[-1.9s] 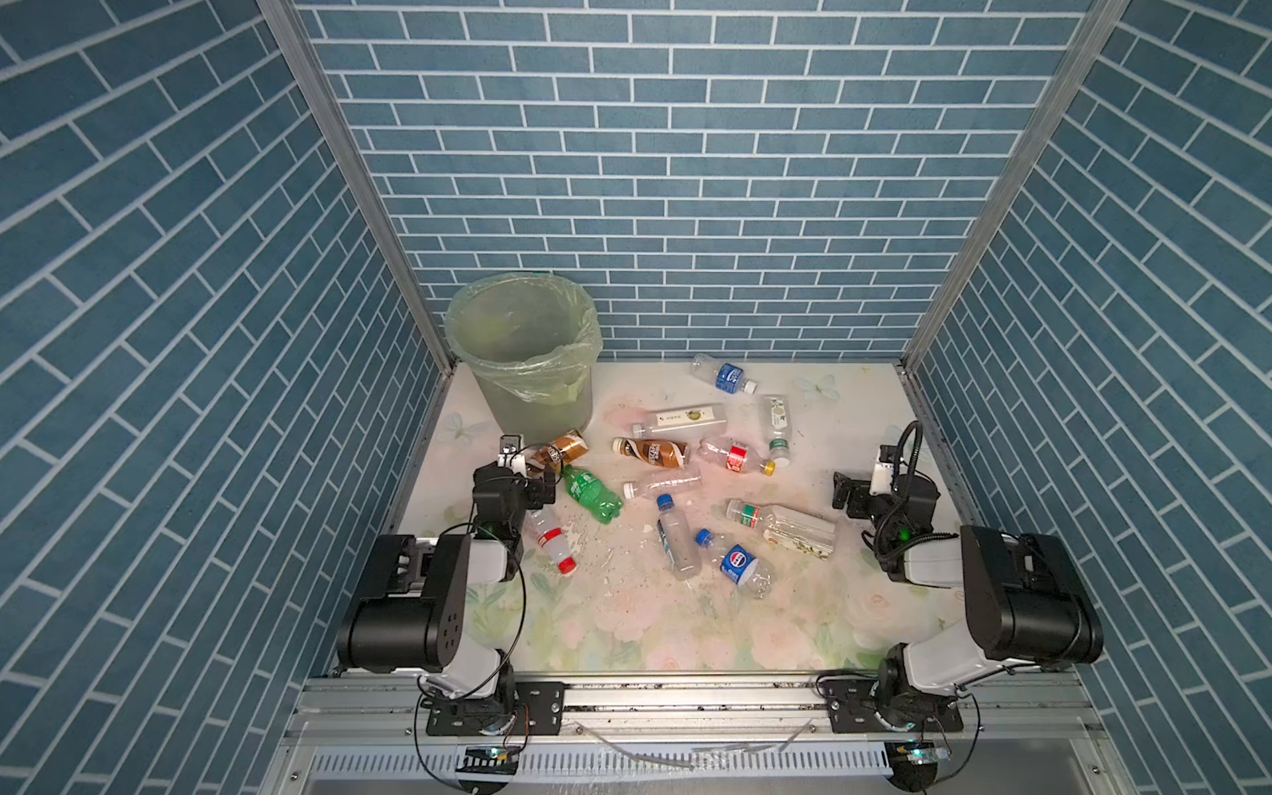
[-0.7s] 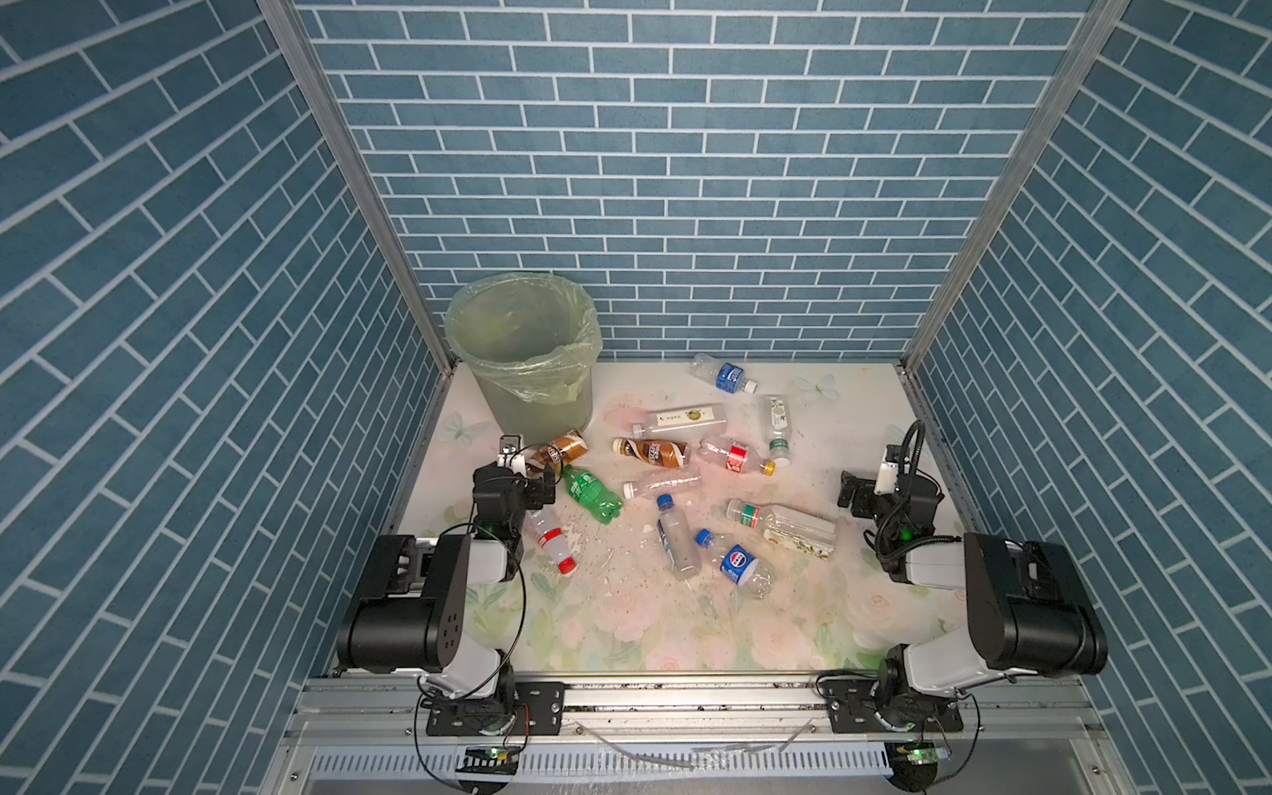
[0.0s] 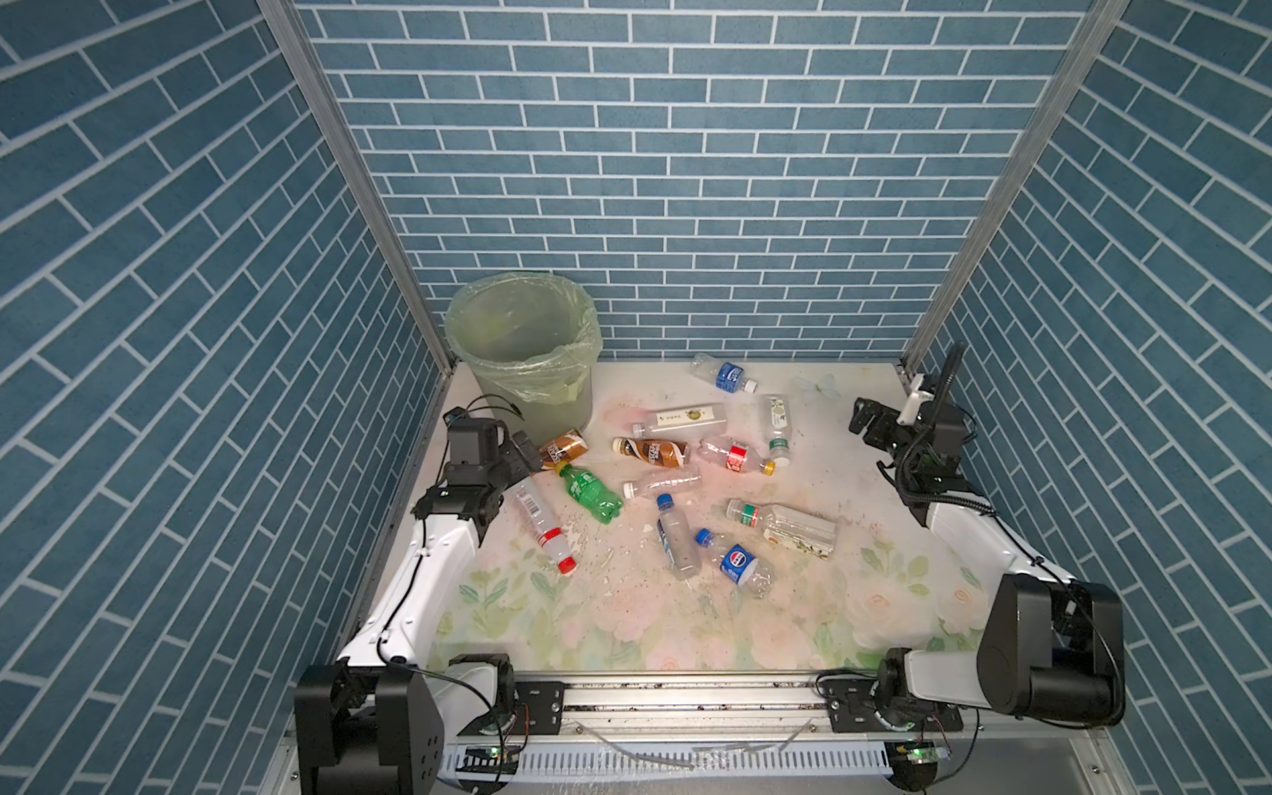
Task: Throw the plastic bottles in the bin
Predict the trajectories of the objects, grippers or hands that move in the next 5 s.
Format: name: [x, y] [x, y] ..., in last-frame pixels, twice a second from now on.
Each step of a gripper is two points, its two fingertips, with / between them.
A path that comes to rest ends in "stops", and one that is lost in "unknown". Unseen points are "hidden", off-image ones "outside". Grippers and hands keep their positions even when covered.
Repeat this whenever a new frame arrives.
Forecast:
clear bottle with red cap: [543, 523] [543, 523] [541, 523] [536, 521] [524, 494] [491, 379] [446, 199] [518, 295] hidden hidden hidden
robot's left gripper: [485, 473]/[530, 446] [506, 559]/[549, 525] [515, 546]/[556, 516] [526, 526]/[547, 511] [521, 501]/[540, 488] [489, 389]/[510, 377] [435, 179]/[467, 170] [478, 249]/[534, 241] [498, 250]/[556, 244] [629, 274]/[683, 274] [698, 388]/[738, 376]
robot's right gripper: [856, 401]/[900, 419] [756, 431]/[803, 432] [727, 433]/[773, 427] [724, 428]/[770, 418] [718, 419]/[764, 410] [687, 409]/[732, 391] [691, 394]/[739, 376] [694, 392]/[742, 374] [696, 399]/[744, 381] [751, 407]/[802, 399] [778, 495]/[826, 487]

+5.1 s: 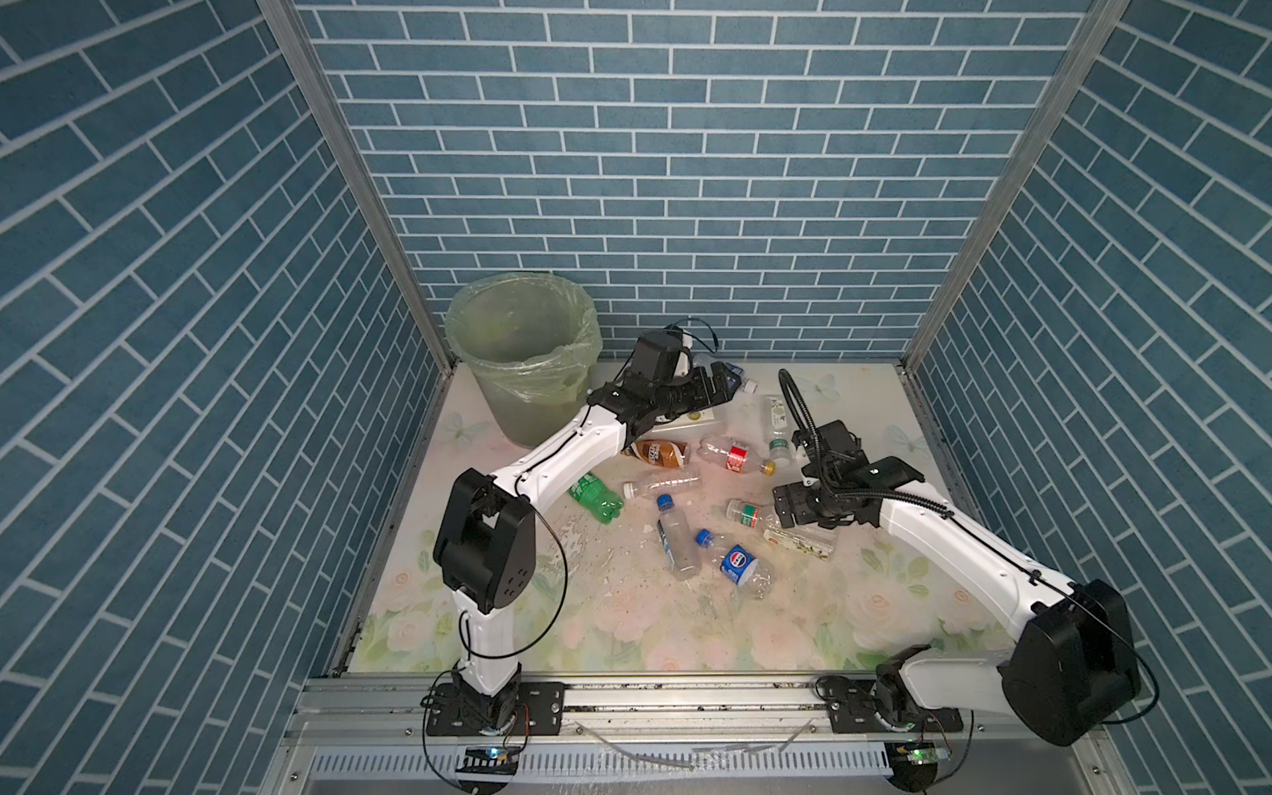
square bottle with green neck band: [787, 527] [787, 527] [790, 525] [792, 523] [786, 508] [769, 484] [751, 459] [741, 452] [735, 449] [709, 415] [664, 344]
robot's left gripper: [700, 395]/[739, 381] [698, 416]/[736, 401] [697, 420]/[735, 405] [694, 429]/[731, 411] [699, 417]/[735, 397] [708, 410]/[740, 384] [720, 415]/[747, 397] [722, 415]/[738, 406] [721, 403]/[738, 396] [692, 368]/[710, 362] [645, 285]/[666, 281]
robot's right gripper: [778, 509]/[825, 500] [775, 534]/[821, 521] [779, 539]/[819, 528] [784, 538]/[810, 531] [782, 516]/[806, 510] [757, 465]/[780, 460] [742, 466]/[764, 460] [737, 471]/[759, 465] [732, 464]/[760, 457] [724, 450]/[769, 438] [710, 388]/[754, 375]

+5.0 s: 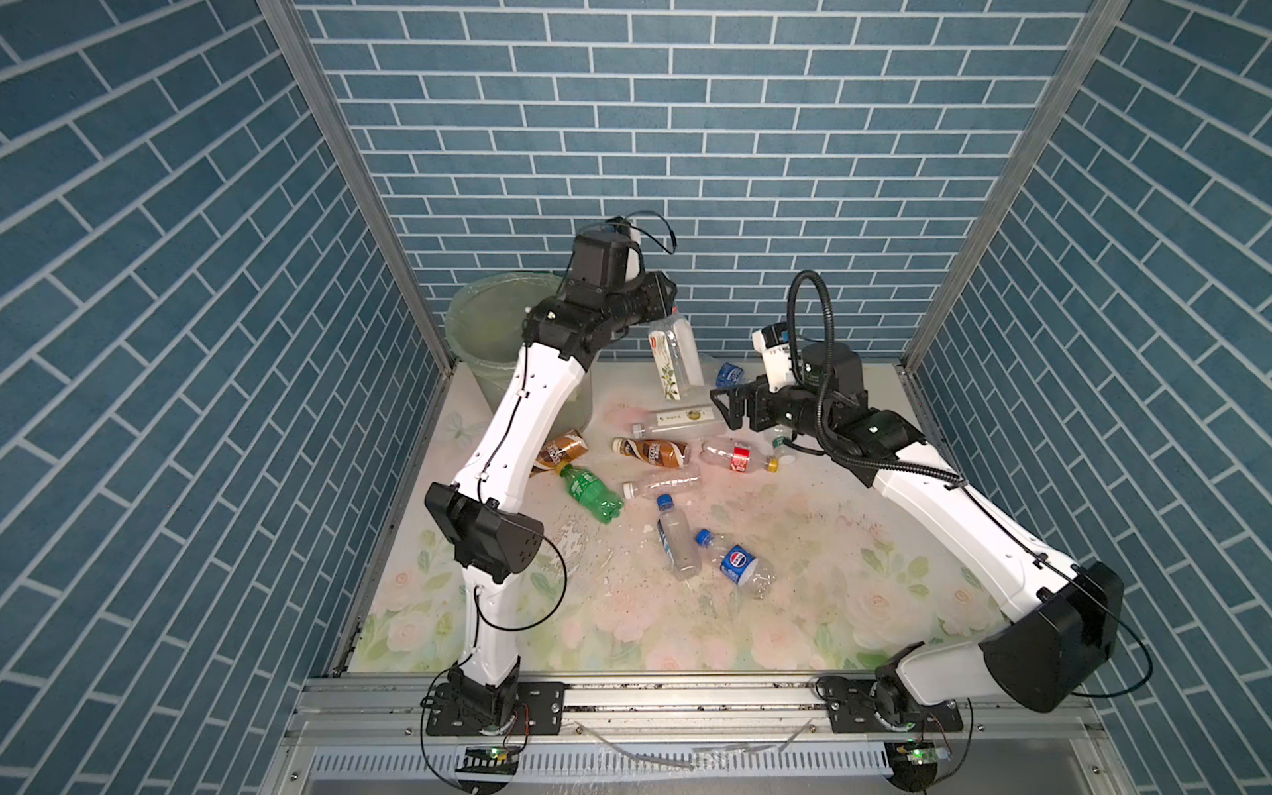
square bottle with green neck band: [672, 348] [559, 292] [524, 275] [527, 318] hidden hidden hidden hidden hidden hidden hidden
robot's left gripper: [651, 291]/[672, 287] [527, 228]/[552, 223] [424, 144]/[459, 136] [482, 249]/[539, 236] [518, 231]/[581, 224] [625, 313]/[681, 318] [646, 408]/[695, 403] [654, 456]/[697, 444] [654, 468]/[693, 452] stops
robot's right gripper: [712, 392]/[756, 380] [690, 347]/[732, 330] [686, 348]/[727, 334] [685, 357]/[725, 344] [685, 366]/[727, 353] [726, 396]/[769, 390] [730, 444]/[770, 437] [732, 465]/[771, 451] [724, 464]/[759, 449] [722, 470]/[753, 455] [722, 470]/[747, 458]

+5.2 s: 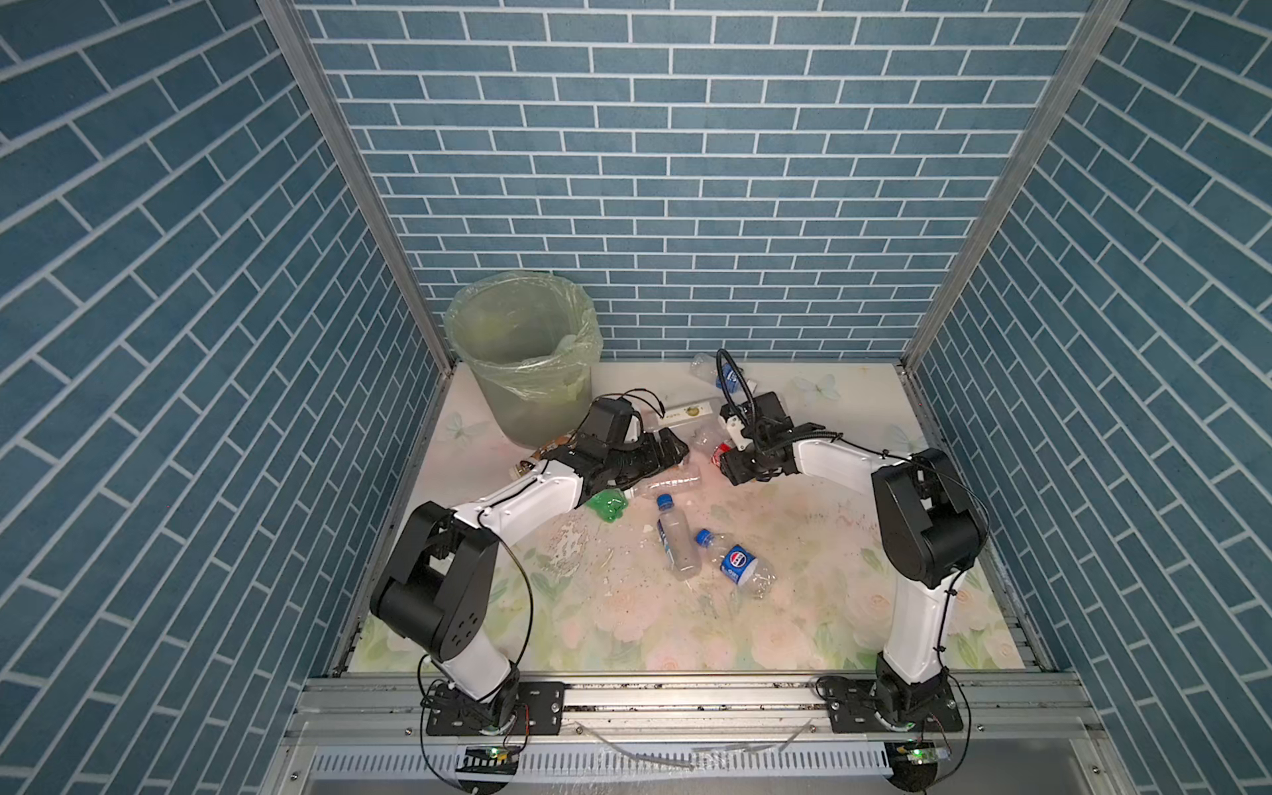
red-label bottle with yellow cap: [721, 455] [720, 459] [723, 454] [722, 440] [715, 432] [709, 427] [704, 427] [695, 419] [646, 348] [588, 319] [531, 324]
robot's left gripper: [651, 468]/[687, 449] [652, 466]/[688, 447] [655, 463]/[690, 443] [663, 438]/[696, 414] [676, 425]/[709, 401] [684, 416]/[708, 398] [687, 411]/[707, 398] [677, 400]/[701, 391] [631, 321]/[661, 316] [492, 211]/[535, 209] [473, 239]/[534, 237]
robot's right gripper: [722, 471]/[745, 459] [724, 479]/[746, 467] [727, 473]/[748, 462] [724, 457]/[746, 448] [716, 450]/[737, 441] [707, 444]/[728, 435] [704, 443]/[730, 433] [704, 431]/[742, 416] [683, 388]/[725, 363] [655, 351]/[696, 323] [653, 356]/[694, 327]

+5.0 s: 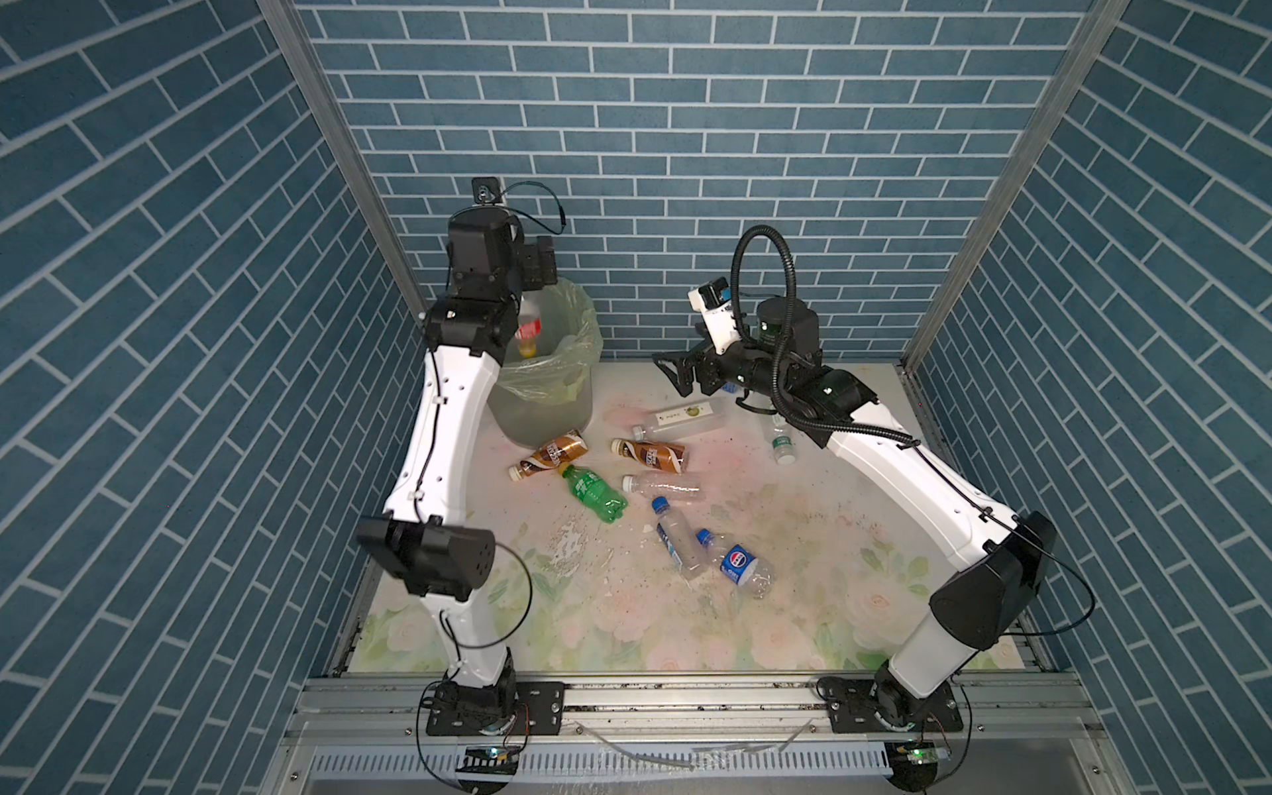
red-label bottle with yellow cap: [527, 324] [549, 340] hidden hidden hidden hidden hidden hidden hidden hidden hidden
robot's left gripper: [477, 246]/[538, 243] [496, 262]/[557, 256] [545, 286]/[601, 281] [625, 360]/[669, 347] [639, 397]/[681, 382] [641, 404]/[682, 388] [642, 411]/[682, 395] [642, 413]/[682, 397] [641, 416]/[681, 400] stops
robot's right gripper: [654, 358]/[694, 329] [657, 371]/[697, 343] [678, 372]/[721, 350] [739, 364]/[785, 364] [715, 407]/[754, 417] [695, 394]/[732, 406] [691, 406]/[728, 414] [687, 404]/[722, 412] [683, 409]/[718, 416] [693, 399]/[729, 406] [689, 413]/[723, 421]

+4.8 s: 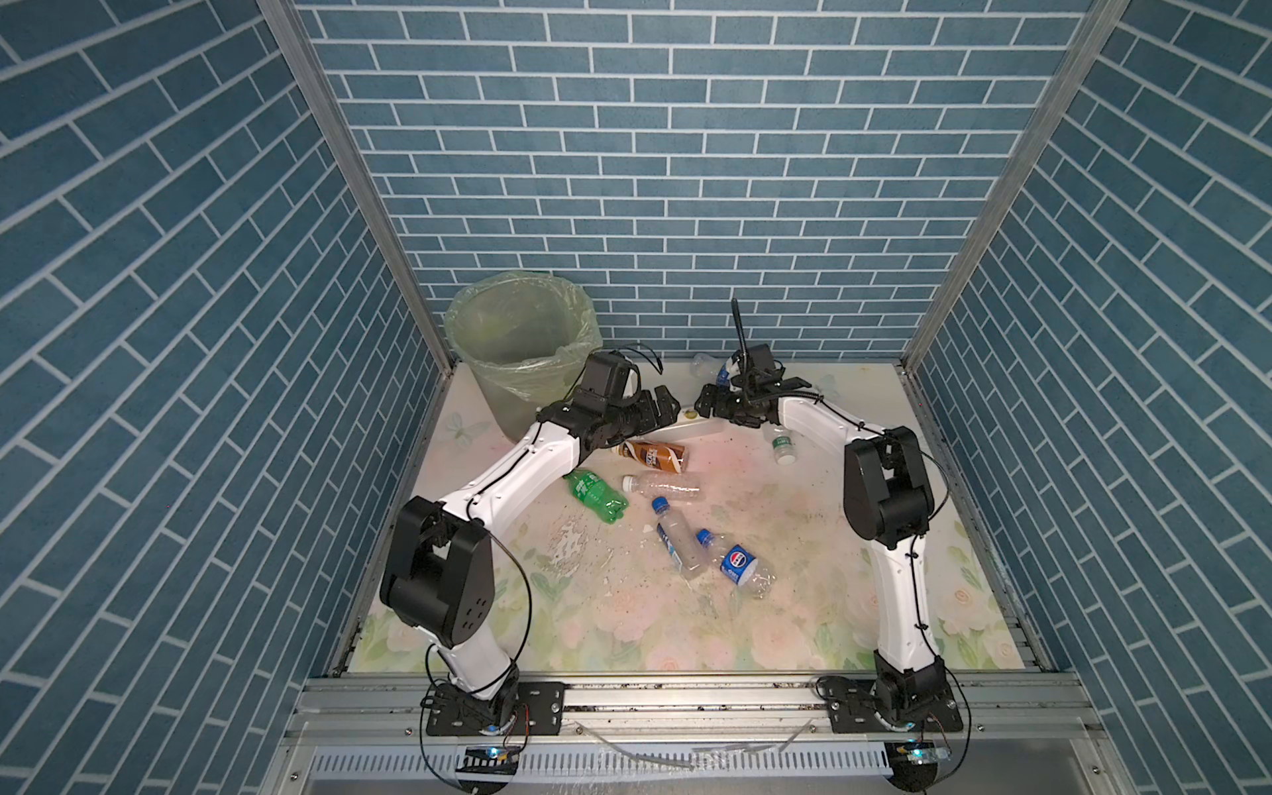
clear bottle with white and yellow label: [682, 421] [678, 423] [674, 427] [674, 425] [672, 421] [671, 416] [671, 407] [670, 393] [672, 368] stops
robot's left gripper: [638, 422]/[679, 406] [638, 423]/[679, 407] [637, 424]/[678, 408] [632, 428]/[673, 412] [625, 428]/[666, 411] [622, 427]/[662, 410] [622, 427]/[662, 410] [619, 422]/[660, 404] [626, 392]/[664, 369] [634, 372]/[671, 349] [641, 356]/[670, 337]
robot's right gripper: [694, 406]/[730, 415] [682, 419]/[716, 426] [679, 423]/[715, 425] [683, 436]/[716, 419] [675, 441]/[704, 422] [674, 444]/[697, 428] [674, 443]/[692, 430] [676, 425]/[695, 413] [682, 408]/[702, 397] stops

